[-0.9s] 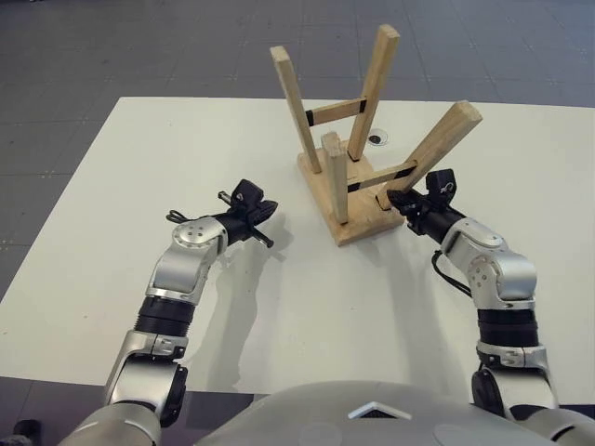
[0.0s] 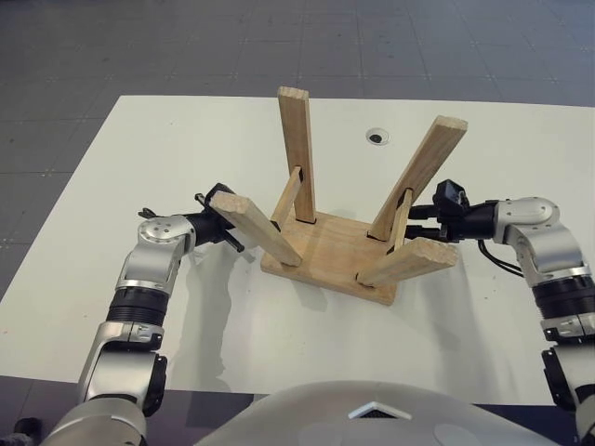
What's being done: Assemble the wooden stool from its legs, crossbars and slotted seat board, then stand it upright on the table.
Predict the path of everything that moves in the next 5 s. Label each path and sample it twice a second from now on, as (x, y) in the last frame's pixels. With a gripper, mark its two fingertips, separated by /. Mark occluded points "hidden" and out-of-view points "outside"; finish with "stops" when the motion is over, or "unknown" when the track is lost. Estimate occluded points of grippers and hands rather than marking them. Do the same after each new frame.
wooden stool: (338, 214) (335, 213) (350, 193) (354, 189) (354, 189) (355, 191) (355, 198) (356, 205) (356, 213) stops
left gripper: (249, 208)/(251, 213) (258, 247)/(259, 252) (273, 229)/(274, 232) (238, 182)/(245, 196) (259, 190)/(261, 213) (280, 195)/(284, 217) (267, 174)/(270, 192) (246, 147)/(248, 162) (225, 121)/(226, 131) (235, 215)/(237, 244) (267, 241)/(270, 278)
right gripper: (395, 214)/(392, 231) (399, 242)/(398, 250) (409, 209)/(408, 215) (454, 201)/(440, 227) (453, 194)/(438, 227) (440, 202)/(431, 224) (447, 192)/(440, 209) (458, 176)/(453, 191) (469, 160)/(466, 173) (451, 243)/(446, 270) (425, 254)/(413, 287)

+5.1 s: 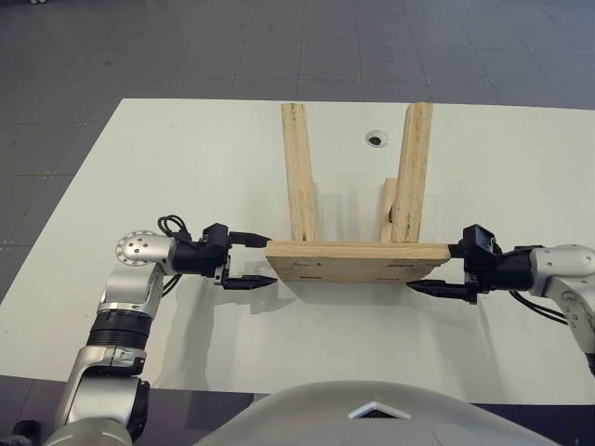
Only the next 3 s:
wooden stool: (356, 215) (355, 213) (359, 177) (354, 113) (355, 82) (370, 87) (370, 87)
left gripper: (274, 242)/(277, 280) (280, 246)/(282, 270) (259, 184)/(263, 188) (260, 88)/(262, 71) (268, 41)/(266, 13) (233, 56)/(235, 32) (185, 88)/(208, 84)
right gripper: (419, 252)/(406, 284) (418, 254)/(406, 278) (442, 214)/(438, 219) (439, 108)/(437, 92) (440, 48)/(438, 16) (495, 53)/(498, 26) (527, 133)/(496, 128)

